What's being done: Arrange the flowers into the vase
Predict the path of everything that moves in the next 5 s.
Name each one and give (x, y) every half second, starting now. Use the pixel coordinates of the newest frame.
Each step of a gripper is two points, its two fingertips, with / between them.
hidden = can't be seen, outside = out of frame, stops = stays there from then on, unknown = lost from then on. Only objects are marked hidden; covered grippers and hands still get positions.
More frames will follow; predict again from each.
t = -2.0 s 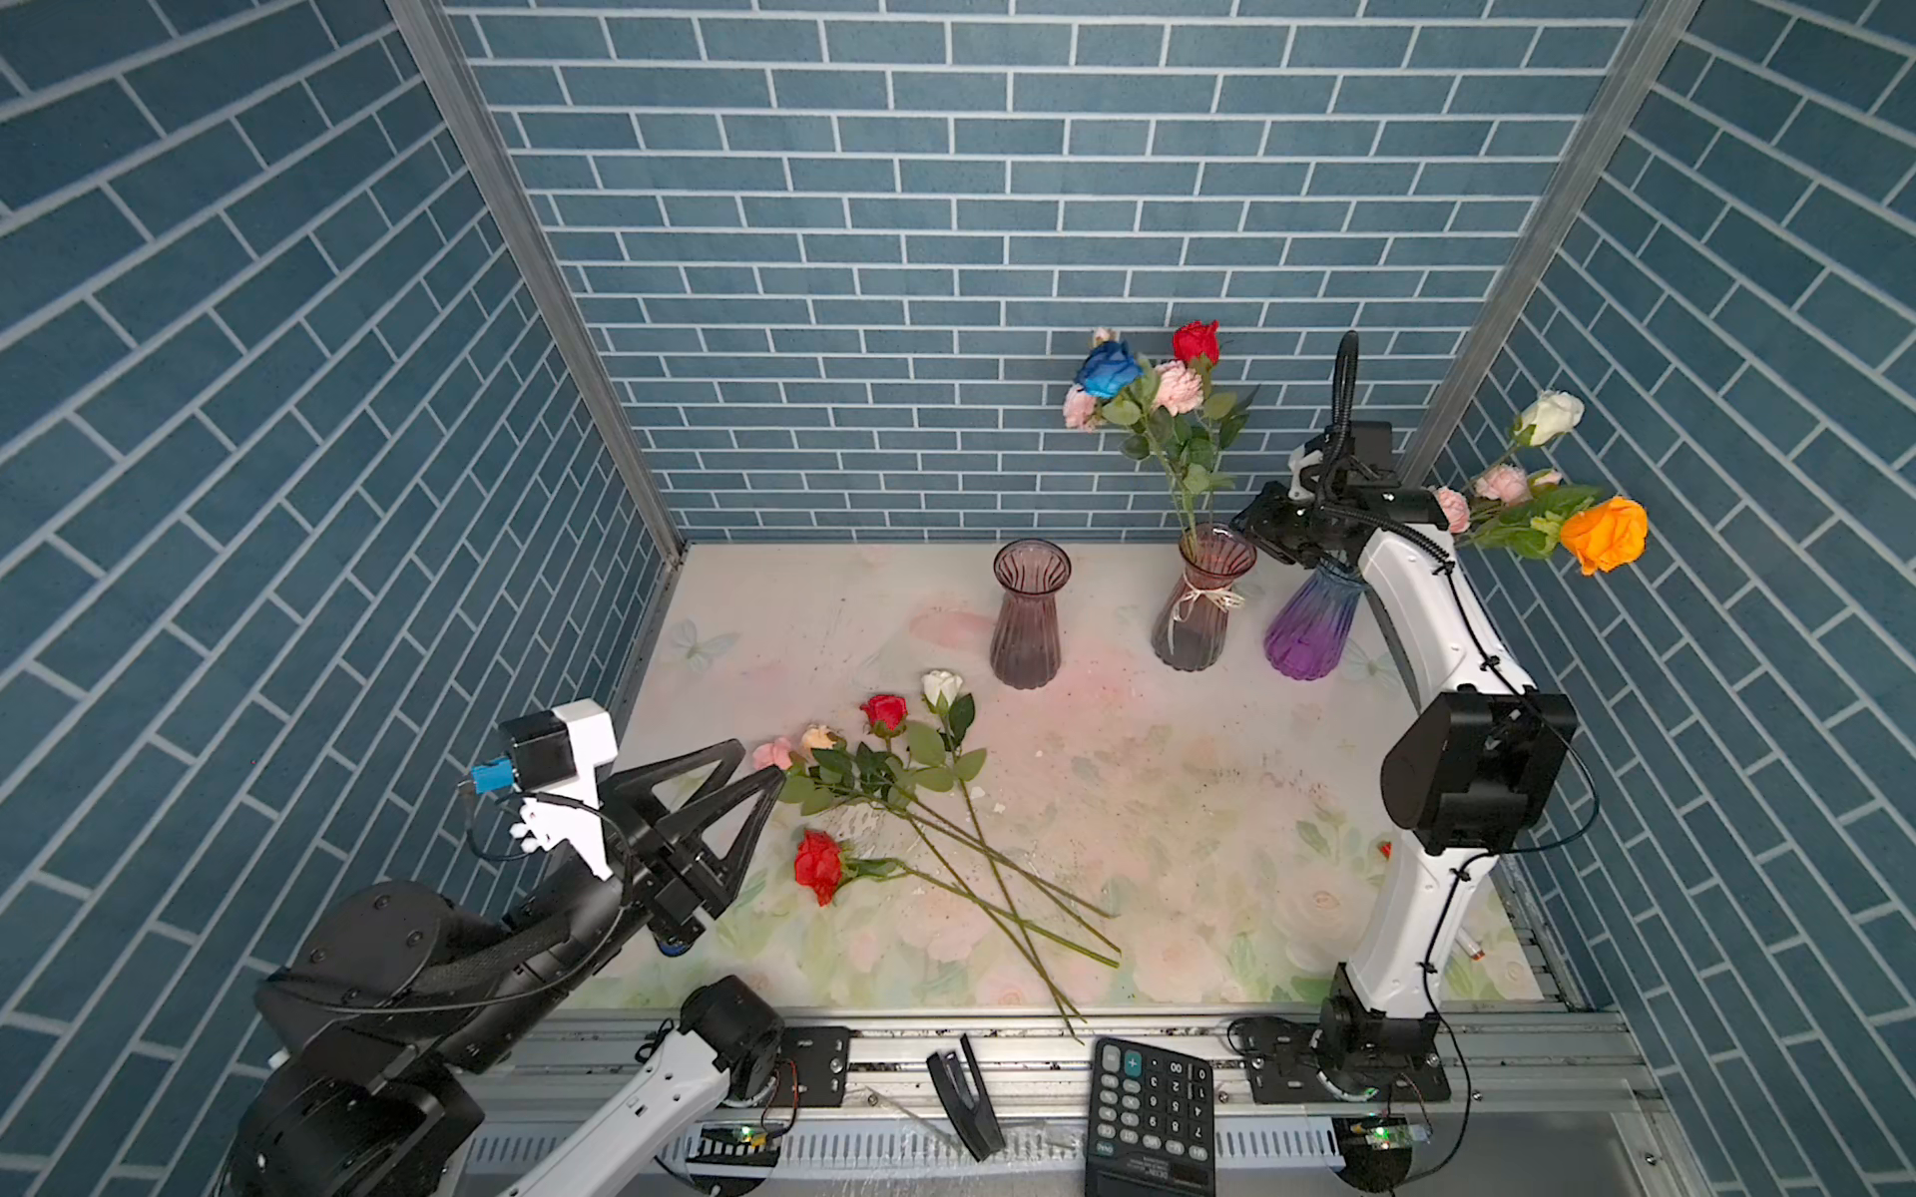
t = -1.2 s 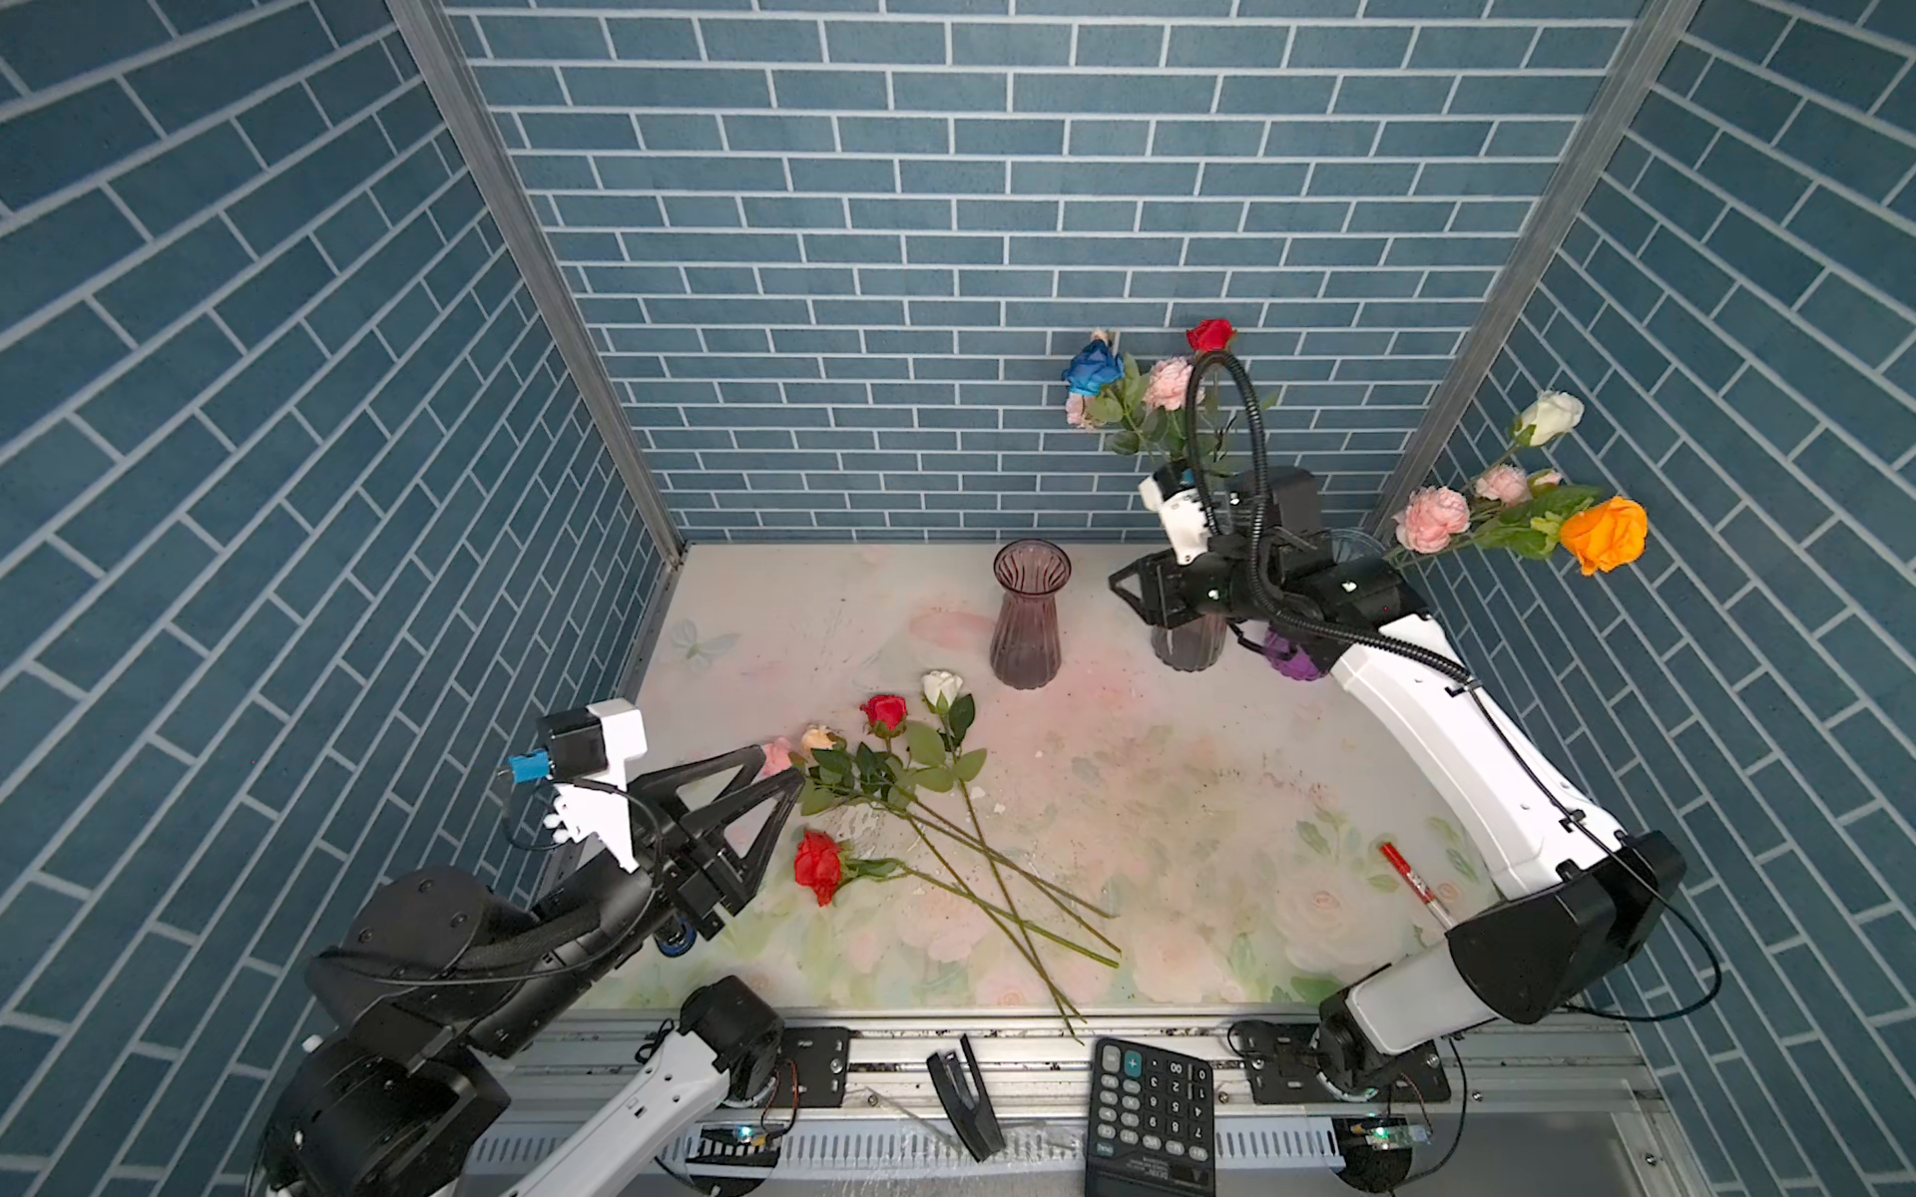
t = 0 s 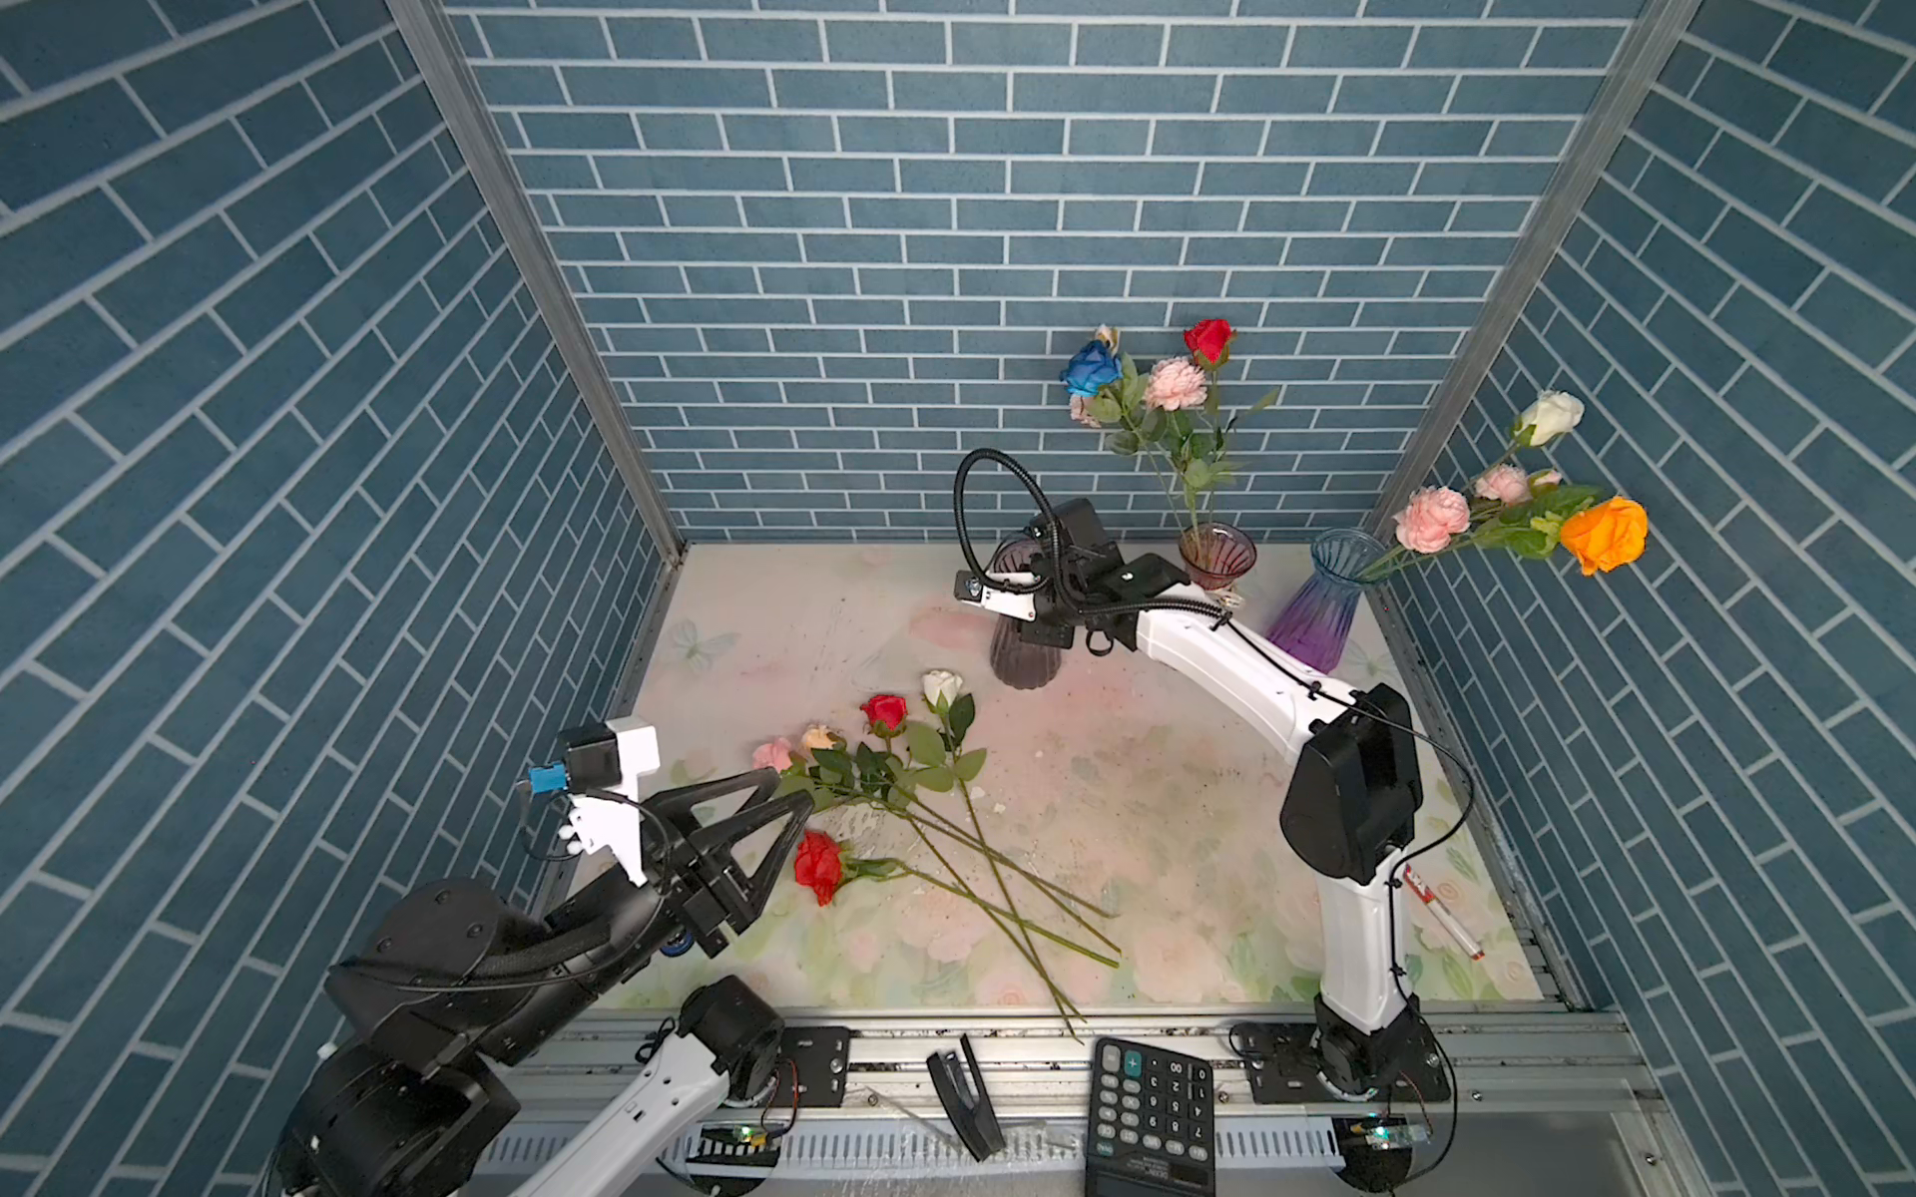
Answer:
plain mauve ribbed glass vase: (1027, 613) (1024, 610) (1052, 696) (1075, 760) (1089, 772) stops
robot's left gripper: (782, 772)/(814, 795) (784, 770)/(816, 794) (815, 774)/(843, 798) (858, 786)/(884, 812) (874, 785)/(905, 806) (904, 813)/(935, 818) (933, 828)/(962, 826) (964, 809)/(981, 804) (968, 792)/(992, 782) stops
robot's right gripper: (1010, 618)/(1014, 590) (1024, 615)/(1025, 607) (1074, 703)/(1075, 694) (1095, 767)/(1096, 758) (1084, 772)/(1088, 750) (1182, 728)/(1201, 712) (1239, 775)/(1289, 772) (1227, 778)/(1274, 776) (1229, 771)/(1275, 771) (1229, 772)/(1273, 771) (1218, 779)/(1258, 776)

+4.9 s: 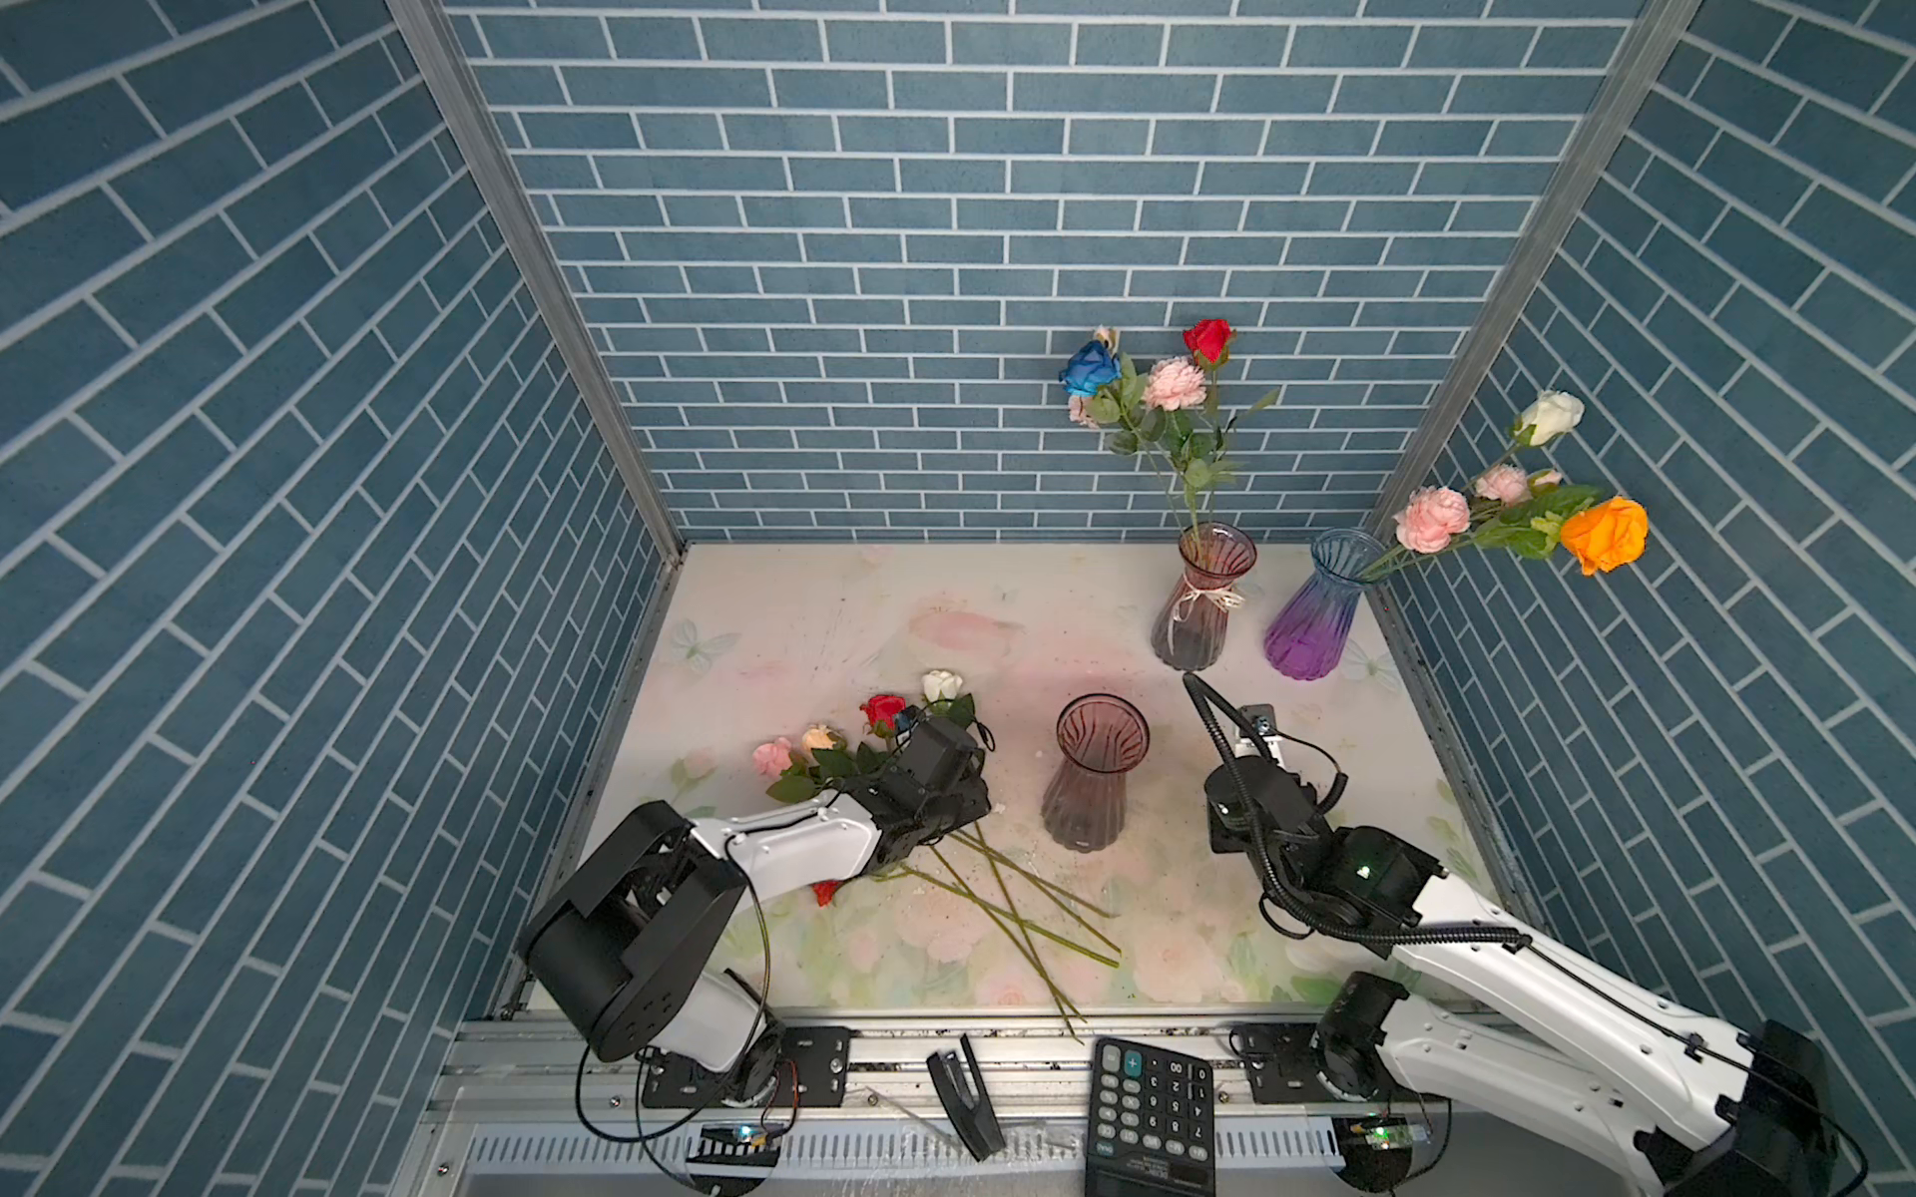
white rose: (976, 817) (976, 817) (976, 817) (978, 817) (981, 817) (984, 793) (967, 706) (1015, 706) (1033, 697) (1056, 668) (1157, 583)
robot's left gripper: (961, 797)/(985, 786) (964, 802)/(988, 791) (969, 804)/(984, 798) (973, 803)/(979, 800) (975, 804)/(977, 803) (978, 780)/(980, 779) (965, 707)/(967, 707) (1017, 721)/(1018, 722) (1030, 716)/(1031, 717) (1035, 713)/(1037, 716) (995, 722)/(1021, 741)
robot's right gripper: (1220, 779)/(1259, 776) (1208, 775)/(1273, 772) (1213, 771)/(1280, 769) (1214, 772)/(1277, 770) (1219, 770)/(1280, 768) (1223, 769)/(1283, 769) (1215, 754)/(1260, 744) (1056, 782)/(1073, 755) (1030, 753)/(1036, 735) (1024, 744)/(1025, 743) (1119, 667)/(1120, 666)

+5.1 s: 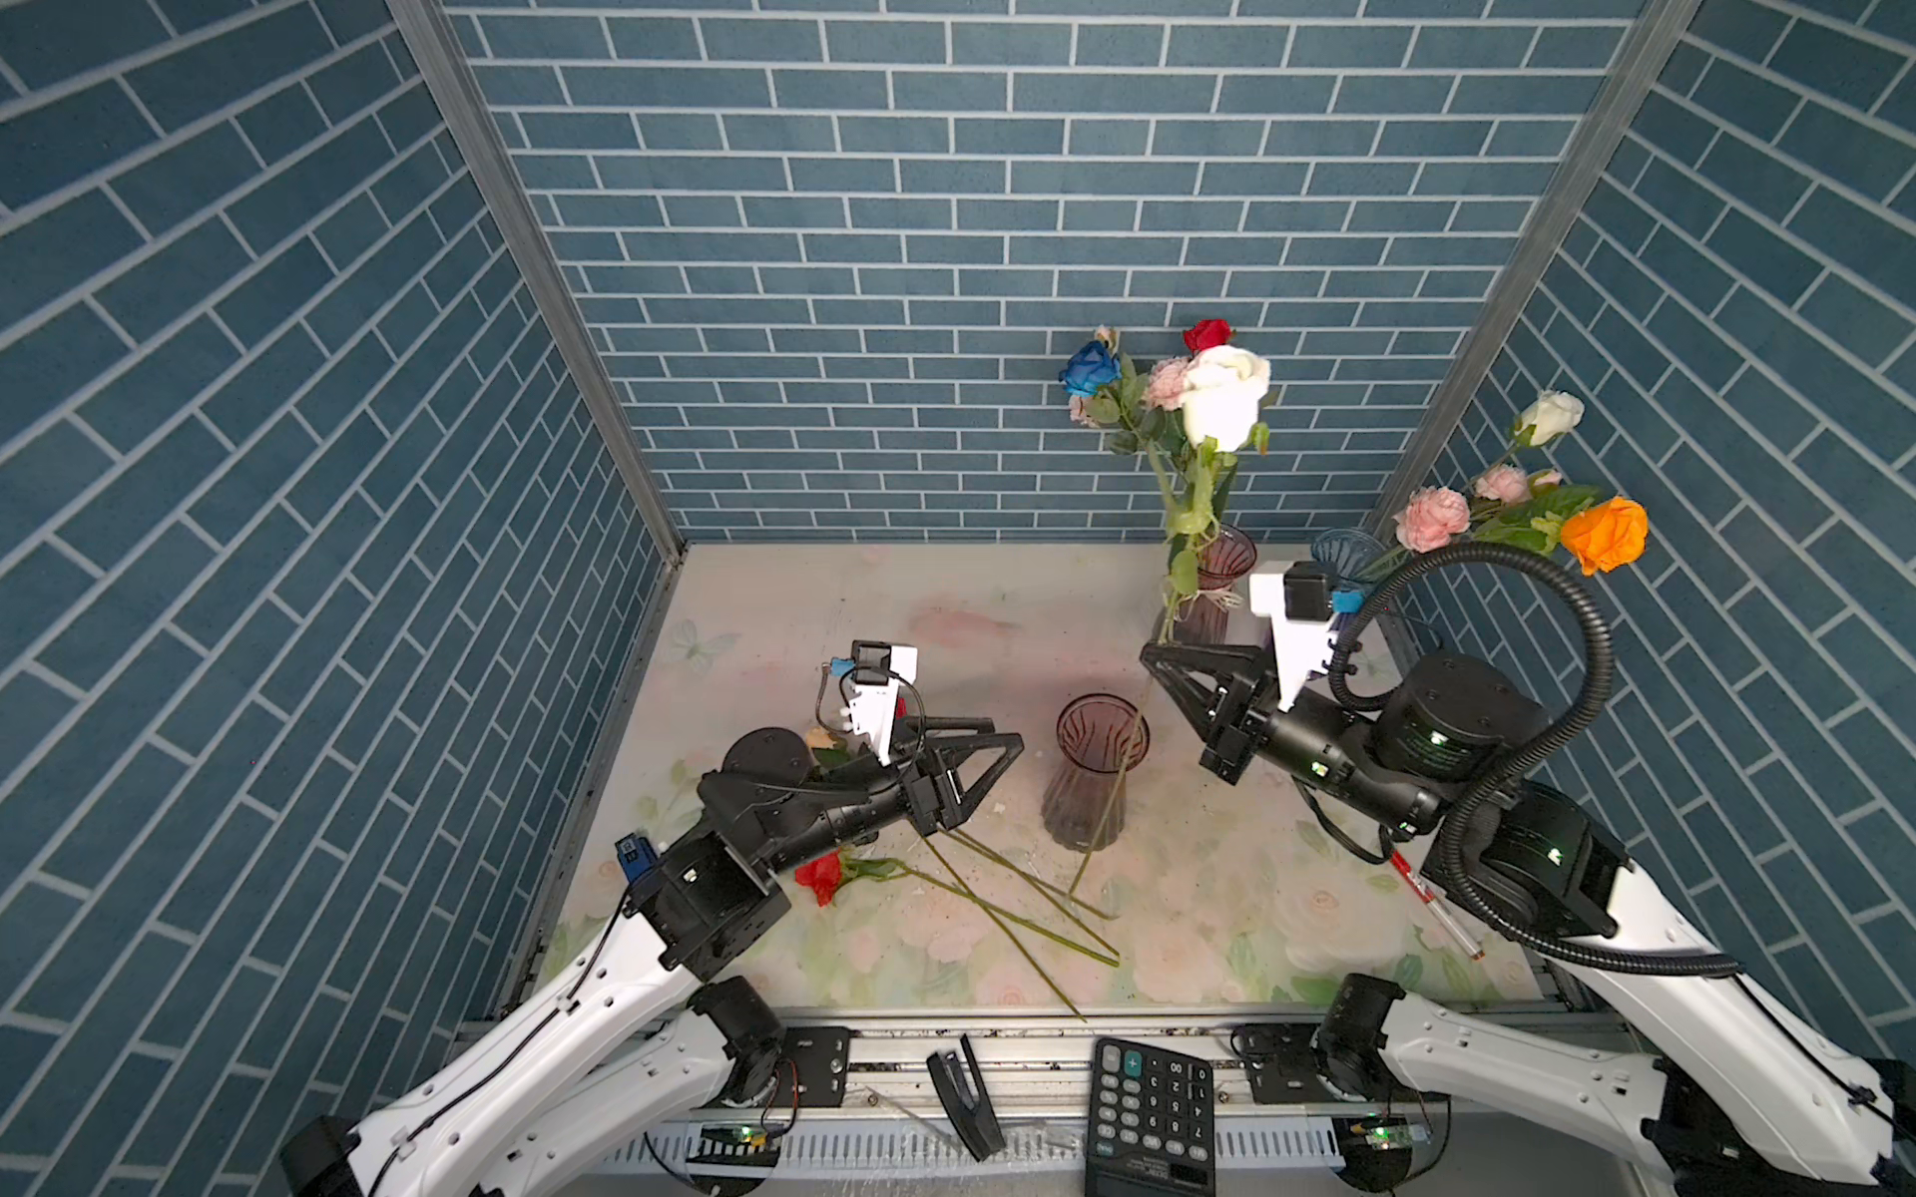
white rose: (1170, 572) (1190, 470) (1216, 427) (1178, 492) (1169, 459) (1131, 499) (1146, 582) (1205, 647) (1208, 653) stops
robot's left gripper: (993, 725)/(1020, 742) (982, 730)/(1009, 742) (982, 727)/(1014, 740) (999, 709)/(1034, 723) (967, 714)/(1006, 720) (940, 702)/(980, 687) (907, 706)/(940, 682) (918, 729)/(955, 705) (915, 827)/(949, 802) (882, 930)/(913, 904) (892, 922)/(925, 889)
robot's right gripper: (1142, 650)/(1143, 649) (1178, 553)/(1181, 552) (1188, 511)/(1190, 511) (1156, 586)/(1157, 585) (1185, 500)/(1187, 499) (1134, 570)/(1136, 569) (1095, 658)/(1146, 621) (1150, 668)/(1198, 657) (1164, 718)/(1209, 728) (1191, 833)/(1238, 842) (1208, 858)/(1254, 864)

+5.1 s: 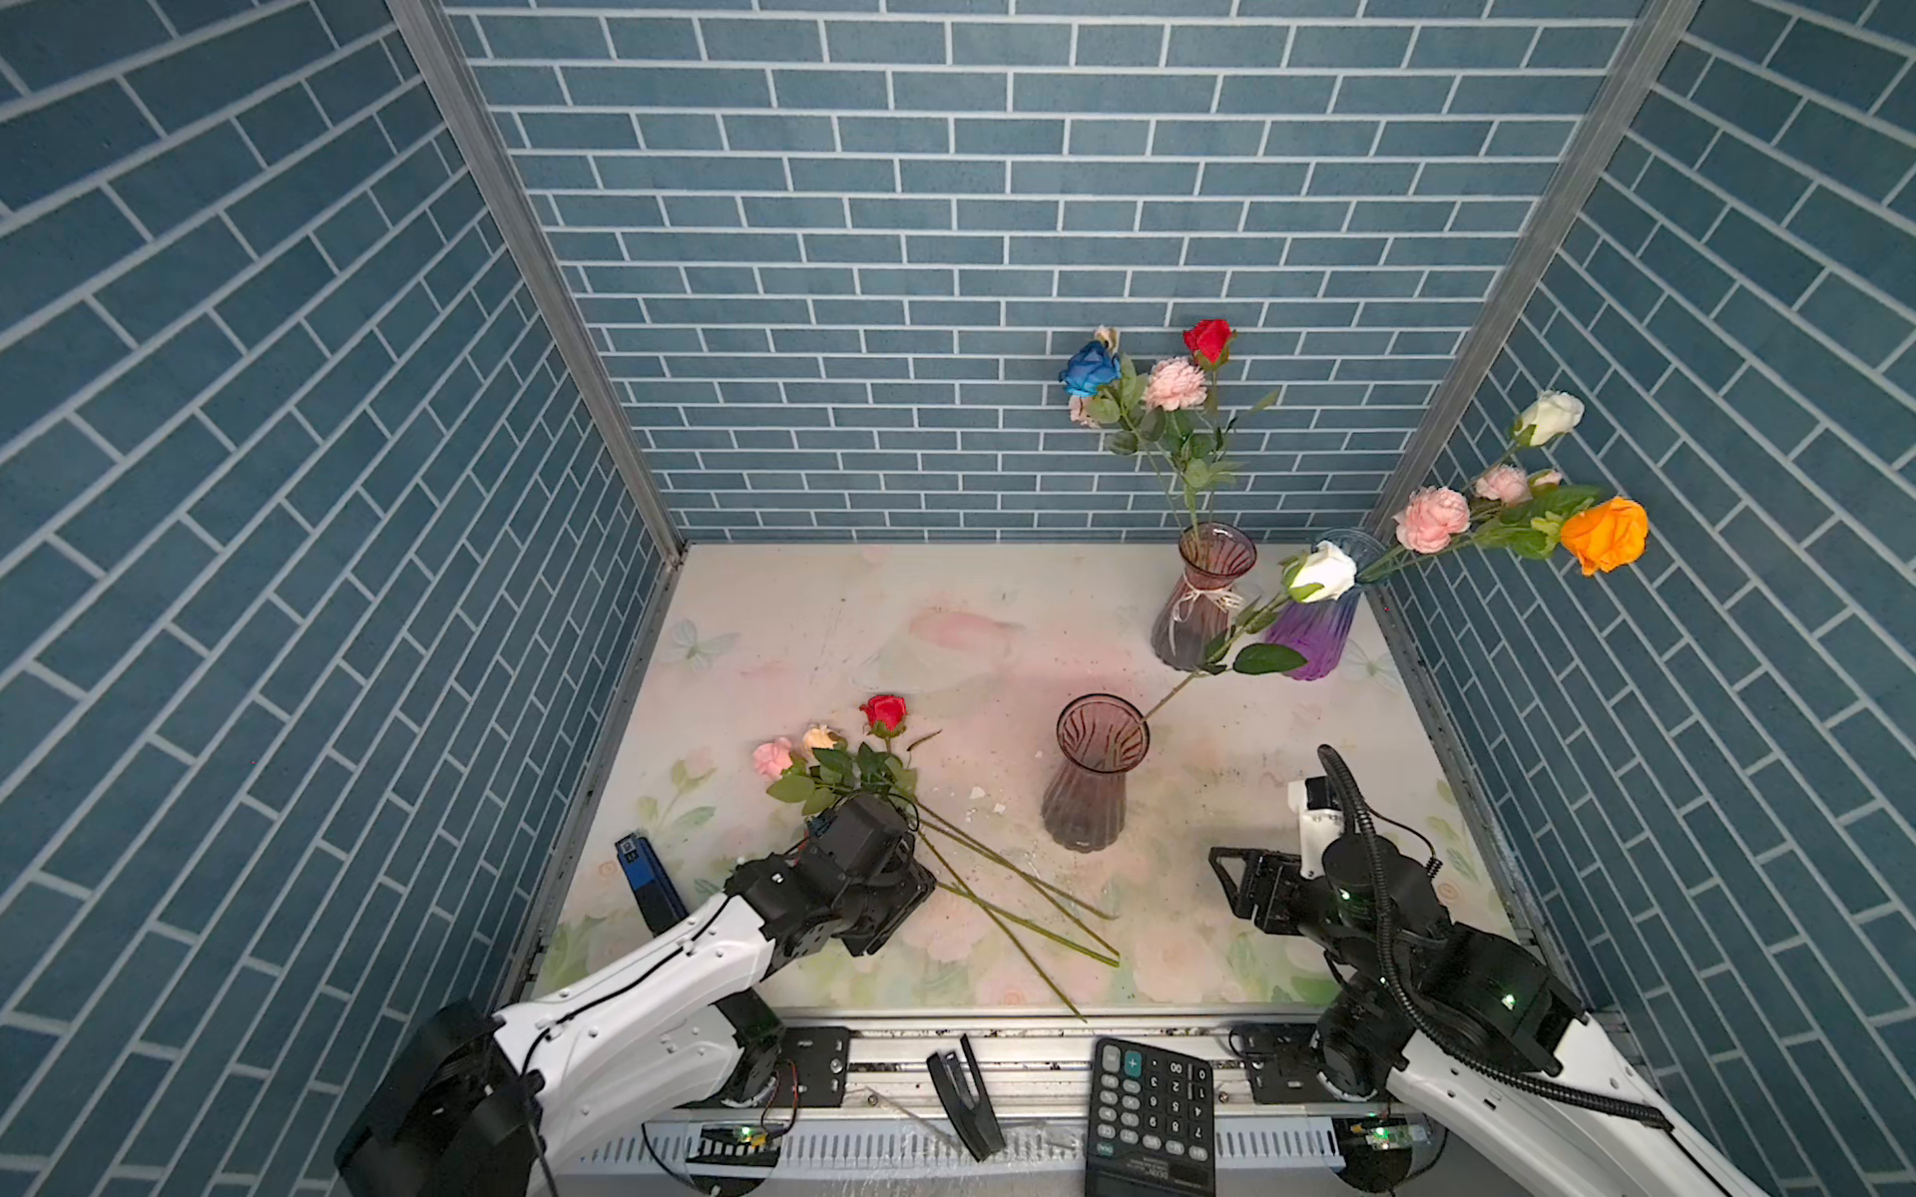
large orange-red rose: (928, 886) (928, 886) (932, 800) (936, 714) (940, 628) (1011, 615) (1082, 601) (1103, 589) (1092, 579) stops
robot's left gripper: (902, 912)/(933, 880) (907, 905)/(940, 867) (940, 875)/(940, 875) (922, 822)/(923, 820) (954, 638)/(957, 637) (1015, 614)/(1017, 615) (1111, 613)/(1113, 615) (1109, 614)/(1111, 615) (1101, 609)/(1103, 610) stops
robot's right gripper: (1212, 854)/(1258, 861) (1217, 850)/(1263, 857) (1216, 853)/(1262, 861) (1216, 854)/(1262, 863) (1206, 706)/(1258, 692) (1050, 589)/(1088, 565) (1050, 574)/(1067, 563) (1093, 614)/(1112, 602) (1093, 632)/(1101, 628) stops

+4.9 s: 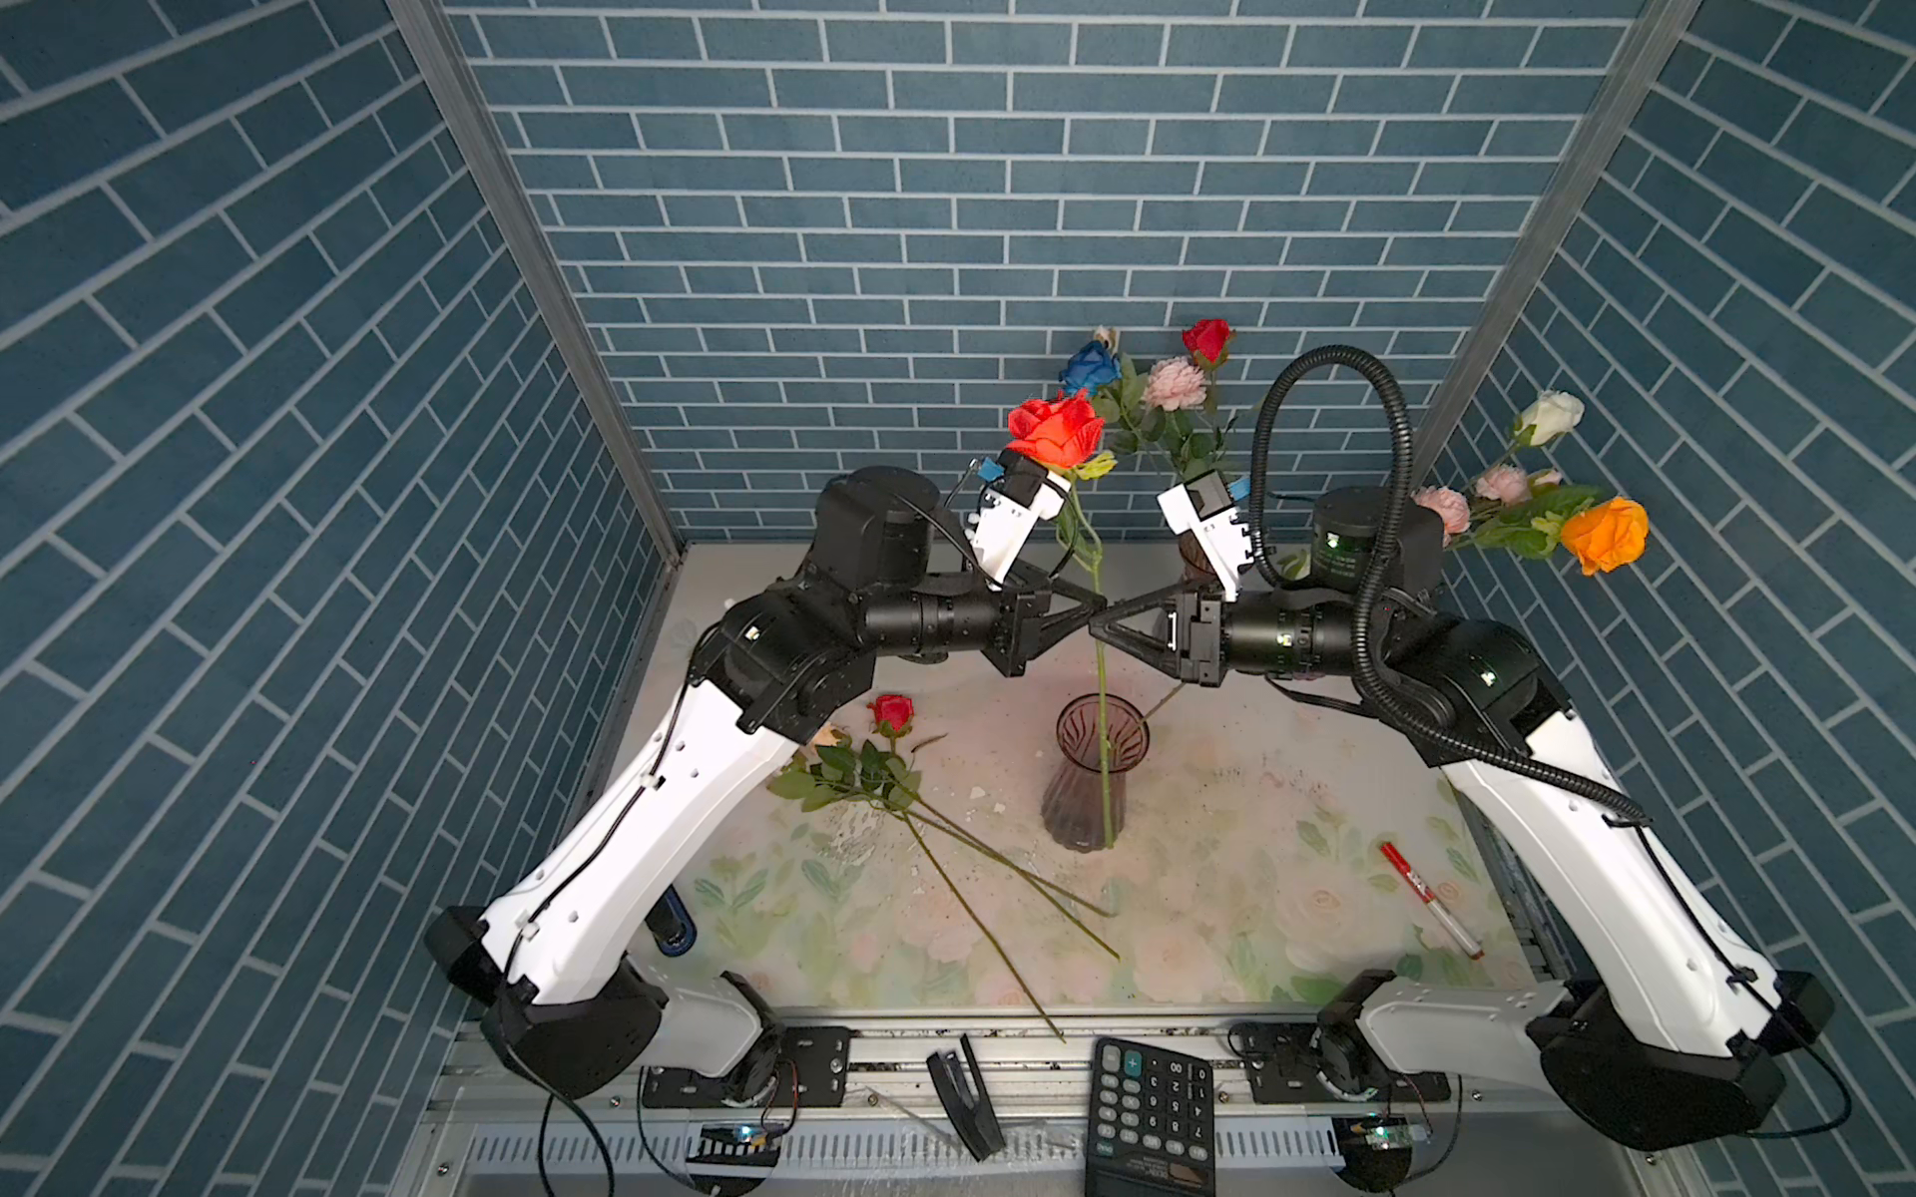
large orange-red rose: (1090, 575) (1081, 601) (1026, 754) (1015, 784) (1015, 784) (1015, 784) (1011, 761) (967, 605) (983, 523) (998, 511) (1047, 500)
robot's left gripper: (1100, 604)/(1102, 605) (1077, 584)/(1106, 603) (1004, 608)/(1033, 621) (965, 773)/(990, 773) (997, 785)/(1023, 790) (1010, 785)/(1035, 790) (1013, 777)/(1015, 777) (977, 611)/(979, 611) (995, 531)/(997, 530) (1011, 523)/(1013, 523) (989, 537)/(1021, 532)
robot's right gripper: (1091, 625)/(1097, 622) (1100, 613)/(1101, 613) (1118, 584)/(1127, 579) (1127, 607)/(1142, 600) (1169, 628)/(1193, 621) (1201, 657)/(1227, 647) (1214, 666)/(1240, 656) (1145, 664)/(1174, 650) (1042, 598)/(1055, 595) (1008, 572)/(1011, 572) (1041, 545)/(1042, 544)

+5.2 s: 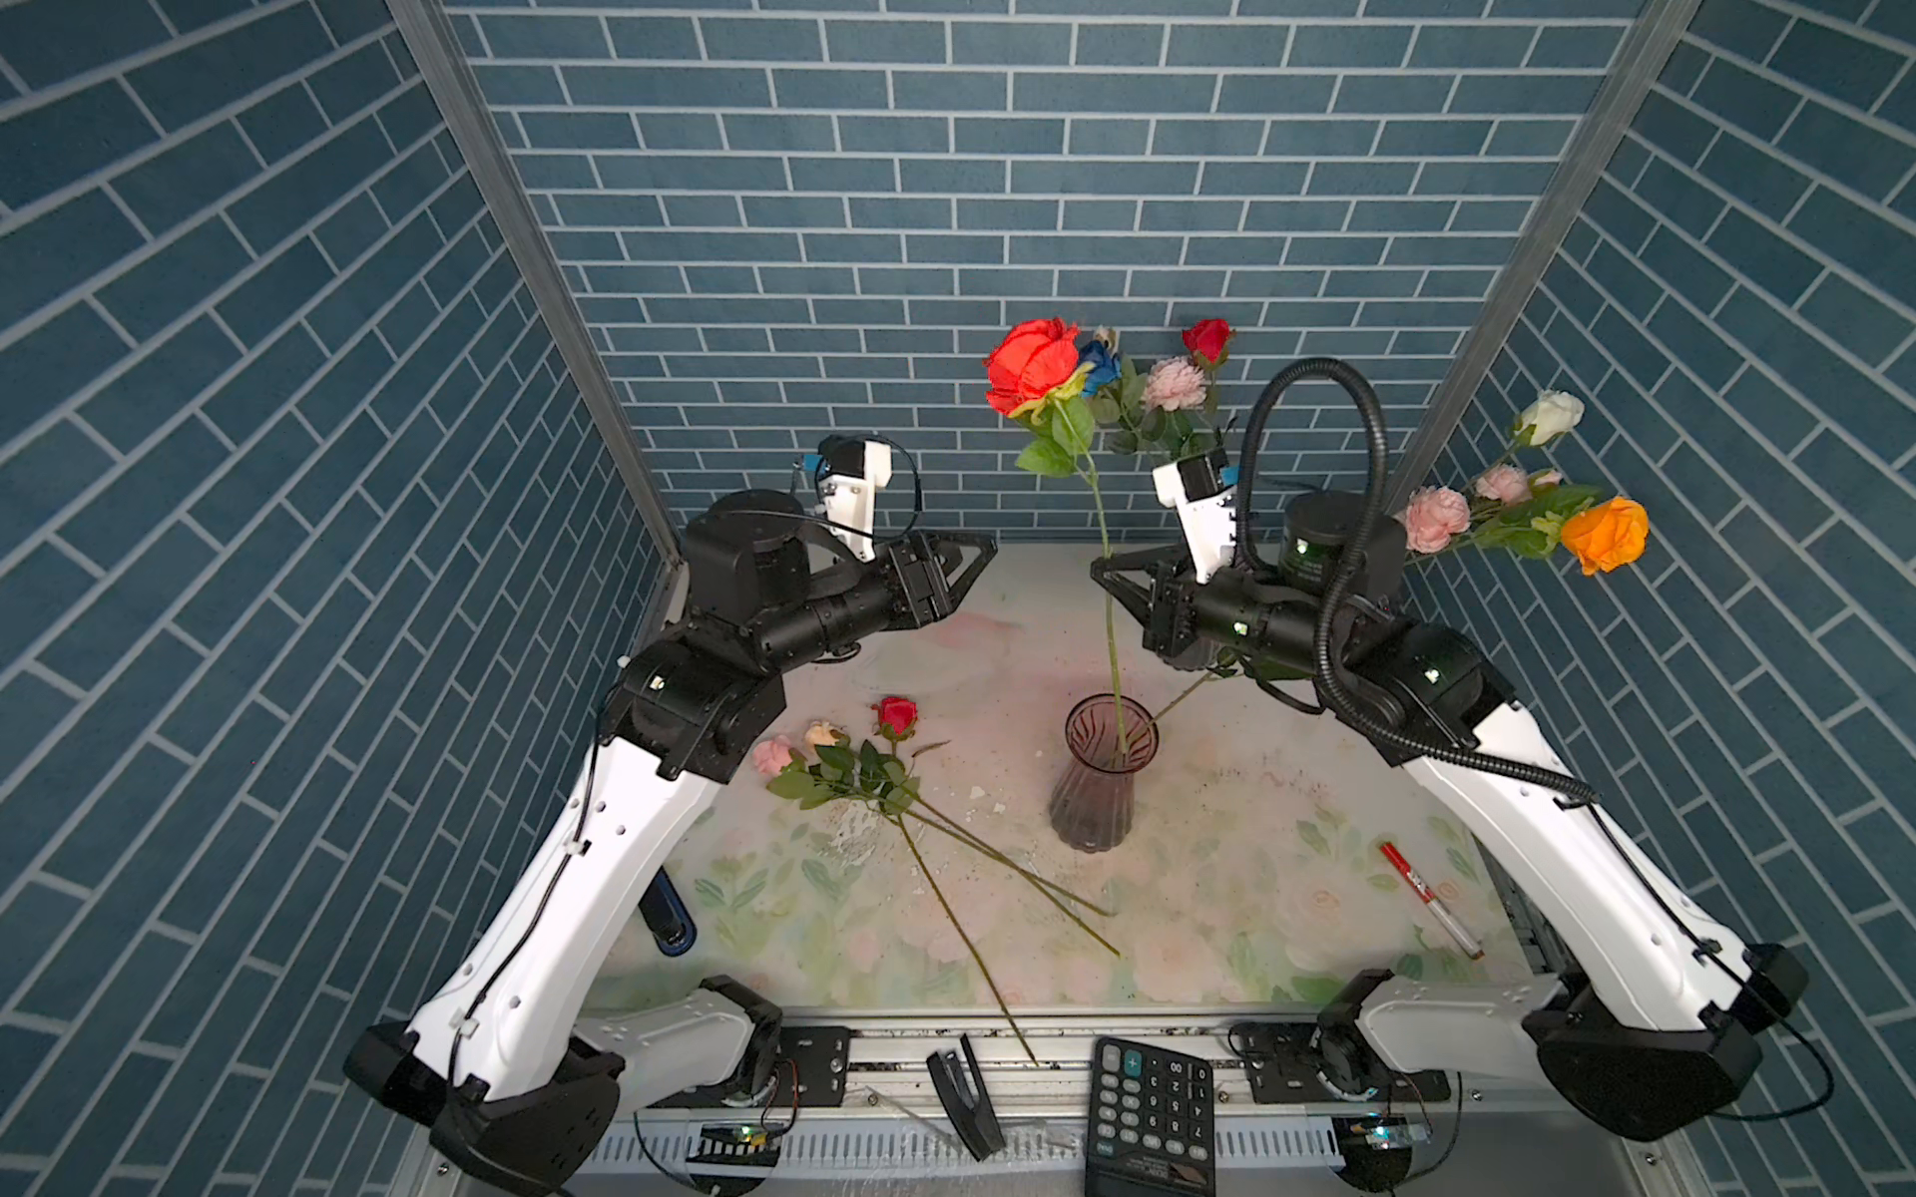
large orange-red rose: (1078, 494) (1078, 551) (1105, 615) (1123, 669) (1093, 661) stops
pink flower with long stem: (901, 814) (901, 814) (901, 814) (901, 814) (901, 814) (901, 814) (899, 816) (898, 817) (898, 817) (892, 792) (886, 766)
robot's left gripper: (960, 550)/(992, 544) (969, 565)/(994, 558) (970, 566)/(996, 558) (941, 643)/(968, 633) (909, 812)/(936, 798) (919, 852)/(936, 841) (920, 811)/(929, 804) (910, 810)/(926, 796) (901, 841)/(915, 824) (914, 824)/(916, 822) (888, 733)/(890, 731)
robot's right gripper: (1092, 569)/(1093, 568) (1092, 600)/(1093, 599) (1091, 635)/(1130, 612) (1120, 669)/(1160, 641) (1157, 828)/(1184, 820) (1189, 871)/(1220, 875) (1195, 868)/(1225, 877) (1194, 866)/(1222, 876) (1188, 868)/(1217, 878) (1189, 868)/(1217, 878) (1210, 840)/(1240, 849)

